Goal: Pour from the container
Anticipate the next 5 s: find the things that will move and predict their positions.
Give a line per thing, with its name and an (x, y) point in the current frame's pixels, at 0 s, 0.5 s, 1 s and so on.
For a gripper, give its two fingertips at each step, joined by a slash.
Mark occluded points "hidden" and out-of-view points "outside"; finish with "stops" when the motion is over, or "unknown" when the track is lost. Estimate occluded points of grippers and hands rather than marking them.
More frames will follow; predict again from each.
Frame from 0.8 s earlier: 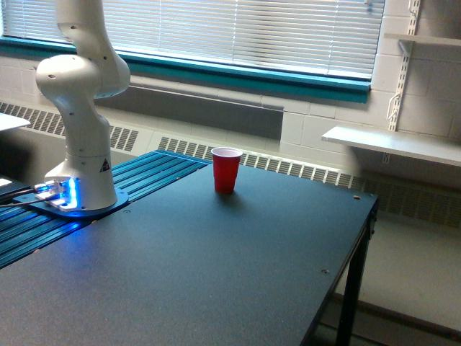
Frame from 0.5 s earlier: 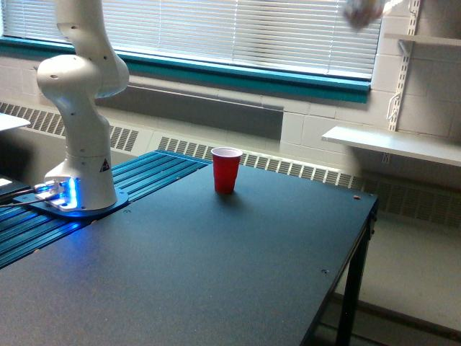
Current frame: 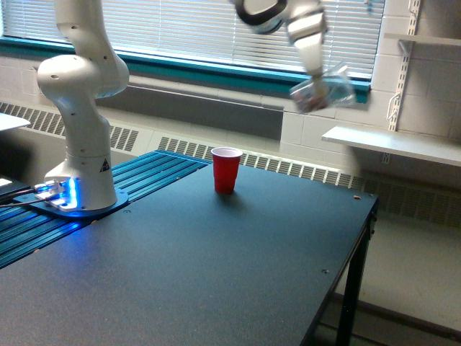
clear plastic container: (323, 90) (277, 102) (255, 100) (232, 98) (214, 104) (199, 115) (197, 121) (199, 125) (201, 128) (204, 130) (207, 130)
small colored beads: (312, 99) (269, 111) (246, 107) (223, 104) (207, 109) (194, 119) (194, 125) (198, 131) (214, 144) hidden hidden
gripper: (323, 95)/(323, 95) (276, 108)/(277, 108) (251, 108)/(251, 107) (228, 101)/(228, 100) (212, 105)/(212, 104) (193, 119)/(193, 118) (195, 122)/(195, 121) (197, 127)/(197, 126) (198, 131)/(198, 130) (201, 131)/(202, 130) (202, 132)/(203, 131)

